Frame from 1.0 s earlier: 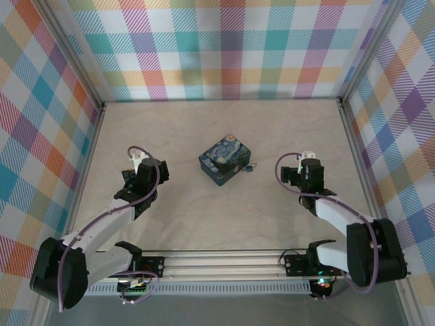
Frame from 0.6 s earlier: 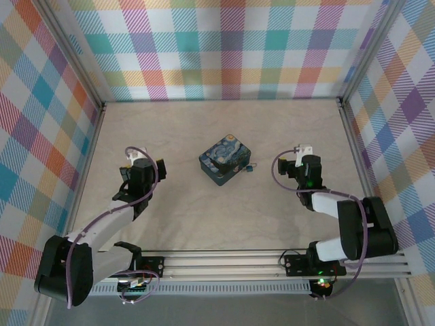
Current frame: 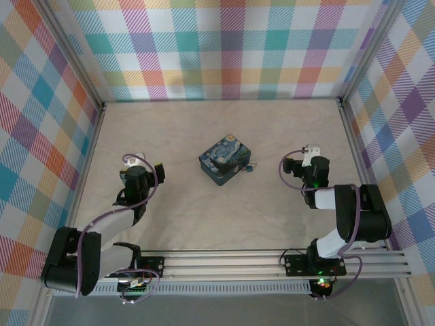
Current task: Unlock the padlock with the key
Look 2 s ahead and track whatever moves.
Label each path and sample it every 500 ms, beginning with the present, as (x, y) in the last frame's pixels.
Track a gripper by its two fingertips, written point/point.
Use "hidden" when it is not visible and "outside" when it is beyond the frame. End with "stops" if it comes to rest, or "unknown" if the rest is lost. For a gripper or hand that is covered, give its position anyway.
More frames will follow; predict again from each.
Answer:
robot's left gripper: (131, 169)/(155, 165) (139, 163)/(163, 162) (140, 164)/(163, 163) (138, 161)/(160, 159) (138, 161)/(160, 159)

